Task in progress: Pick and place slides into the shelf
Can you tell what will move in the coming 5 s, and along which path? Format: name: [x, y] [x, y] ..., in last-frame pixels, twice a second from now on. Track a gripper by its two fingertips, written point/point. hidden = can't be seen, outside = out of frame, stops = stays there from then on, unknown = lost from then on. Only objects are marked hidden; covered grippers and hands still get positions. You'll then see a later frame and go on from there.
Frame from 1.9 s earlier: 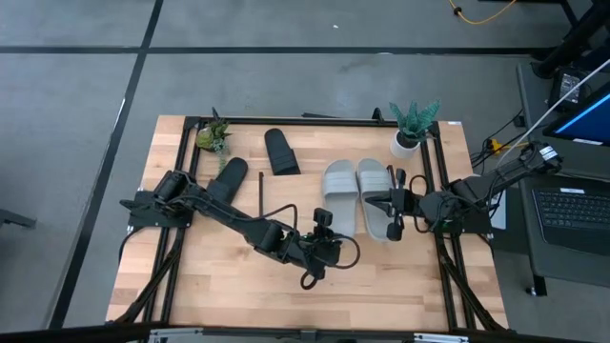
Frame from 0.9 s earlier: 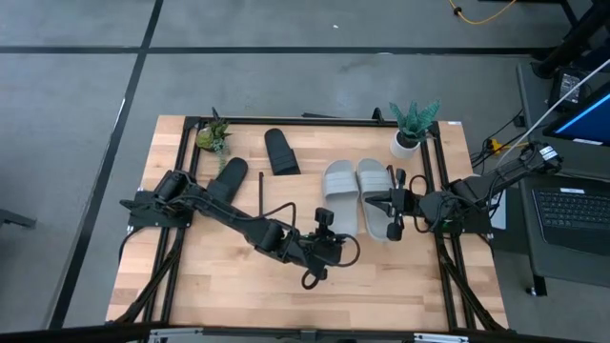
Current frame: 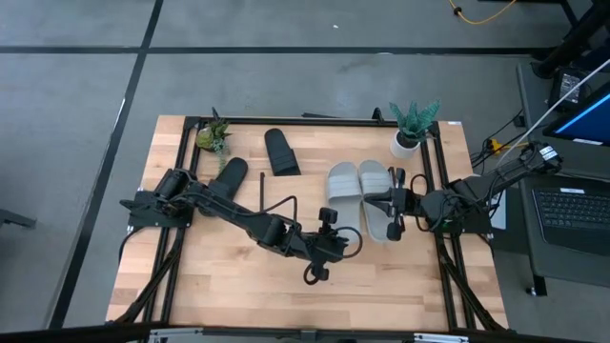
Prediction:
robot's left gripper: [349, 240]/[348, 243] [349, 240]/[348, 243] [349, 238]/[348, 244] [350, 234]/[348, 245] [350, 233]/[348, 245] [316, 218]/[316, 230] [288, 212]/[288, 224] [258, 184]/[260, 196] [239, 185]/[240, 188] [231, 171]/[231, 172] [230, 164]/[231, 171]

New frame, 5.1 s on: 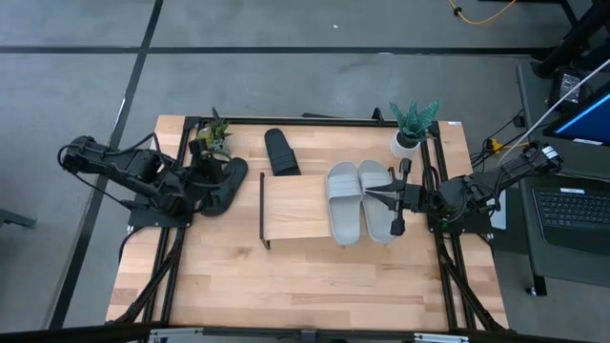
robot's left gripper: [229, 162]/[231, 172] [228, 175]/[229, 185] [219, 173]/[221, 182] [221, 174]/[221, 183] [223, 175]/[224, 183] [214, 173]/[216, 181] [220, 176]/[221, 184] [215, 181]/[217, 190] [210, 196]/[213, 205] [213, 206]/[216, 215] [218, 211]/[220, 219]
robot's right gripper: [366, 192]/[366, 189] [365, 193]/[366, 190] [365, 193]/[366, 191] [365, 194]/[365, 191] [365, 194]/[365, 192] [365, 195]/[365, 192] [365, 195]/[365, 192] [365, 194]/[365, 192] [364, 195]/[365, 193] [358, 201]/[358, 198] [353, 204]/[354, 202]

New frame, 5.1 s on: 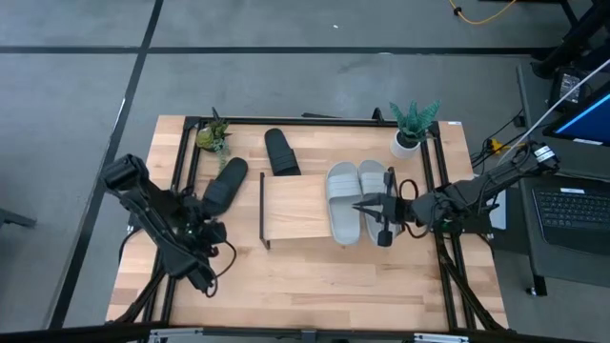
robot's left gripper: [214, 209]/[216, 217] [210, 207]/[212, 215] [217, 211]/[219, 218] [214, 204]/[216, 211] [216, 199]/[217, 206] [217, 196]/[218, 203] [225, 201]/[225, 202] [228, 200]/[228, 200] [225, 202]/[225, 203] stops

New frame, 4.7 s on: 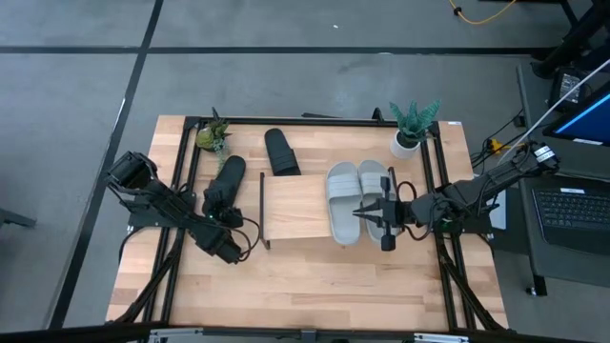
black slide sandal: [224, 186] [225, 185] [225, 184] [224, 183] [220, 183] [222, 190] [224, 184] [225, 160] [239, 135] [264, 138] [279, 153]
robot's left gripper: [225, 200]/[226, 207] [222, 197]/[222, 205] [222, 193]/[223, 200] [224, 193]/[224, 193] [215, 185]/[215, 185] [222, 191]/[222, 191] [224, 185]/[224, 185] [222, 159]/[222, 159] [227, 133]/[227, 133] [256, 137]/[256, 137] [273, 149]/[273, 149]

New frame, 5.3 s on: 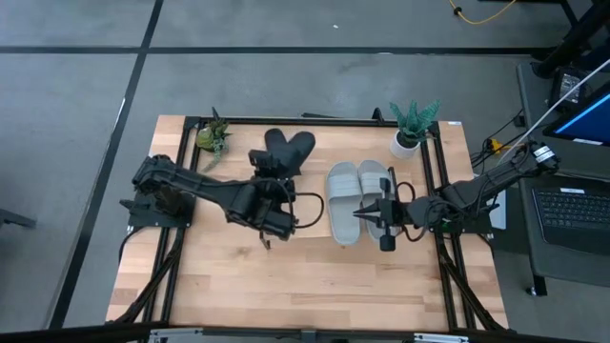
black slide sandal: [288, 162] [289, 180] [292, 191] [296, 195] [300, 196] stops
robot's left gripper: [278, 159]/[278, 159] [281, 179]/[281, 179] [283, 189]/[283, 189] [293, 206]/[293, 206] [299, 205]/[300, 210] [304, 210]/[305, 219] [302, 205]/[301, 214] [292, 190]/[292, 199] [289, 178]/[287, 187] [291, 186]/[287, 194] [294, 189]/[290, 196]
robot's right gripper: [354, 216]/[354, 213] [350, 219]/[350, 217] [350, 219]/[350, 217] [350, 219]/[350, 217] [350, 220]/[350, 218] [350, 220]/[350, 218] [350, 220]/[350, 218] [350, 222]/[350, 220] [352, 228]/[352, 226] stops

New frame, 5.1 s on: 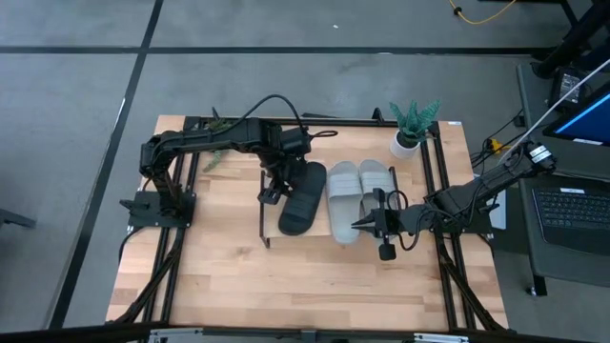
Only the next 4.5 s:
black slide sandal: [303, 198] [303, 200] [302, 201] [302, 201] [303, 201] [307, 204] [311, 207] [313, 210] [315, 213] [315, 214]
robot's left gripper: [294, 189]/[291, 196] [296, 195]/[291, 202] [297, 196]/[293, 203] [296, 198]/[294, 200] [297, 198]/[297, 198] [303, 208]/[303, 208] [306, 213]/[306, 213] [307, 214]/[307, 214] [310, 218]/[310, 218] [310, 220]/[310, 220]

